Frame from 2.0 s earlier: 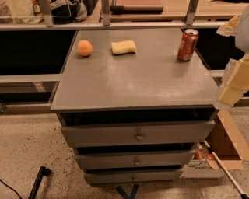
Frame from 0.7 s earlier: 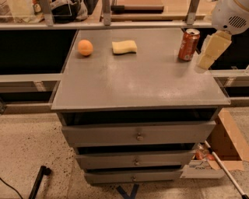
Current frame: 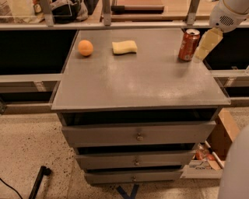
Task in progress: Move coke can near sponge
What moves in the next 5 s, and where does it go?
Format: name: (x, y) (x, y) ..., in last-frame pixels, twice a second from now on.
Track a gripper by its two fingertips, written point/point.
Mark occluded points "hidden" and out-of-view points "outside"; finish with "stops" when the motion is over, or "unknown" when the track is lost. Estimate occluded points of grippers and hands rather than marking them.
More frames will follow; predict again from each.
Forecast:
red coke can: (188, 45) (188, 45) (188, 45) (188, 45) (188, 45) (188, 45) (188, 45) (188, 45) (181, 44) (175, 43) (174, 42)
robot gripper with yellow fingers: (196, 61)/(210, 20) (196, 59)/(213, 21) (195, 58)/(214, 21) (198, 54)/(218, 21) (201, 52)/(220, 23) (200, 53)/(218, 24) (201, 52)/(215, 25) (189, 54)/(200, 28) (174, 57)/(182, 36) (168, 58)/(172, 42) (167, 57)/(172, 43)

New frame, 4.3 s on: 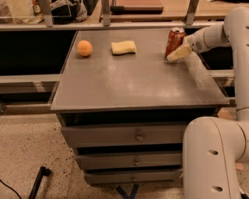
red coke can: (175, 43) (174, 42) (174, 42) (172, 40) (164, 36) (158, 34) (155, 34) (152, 34) (148, 35) (147, 36) (147, 38)
robot gripper with yellow fingers: (168, 59)/(173, 41) (168, 57)/(172, 43) (167, 56)/(171, 44) (164, 54)/(168, 44) (157, 51)/(162, 41) (152, 49)/(156, 38) (149, 49)/(153, 38) (145, 49)/(150, 38) (142, 49)/(147, 38) (138, 53)/(146, 40) (138, 54)/(145, 41)

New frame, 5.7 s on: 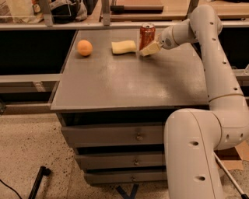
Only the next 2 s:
robot gripper with yellow fingers: (139, 54)/(145, 42) (141, 53)/(146, 42) (143, 52)/(147, 42) (140, 57)/(145, 39) (141, 59)/(145, 37)

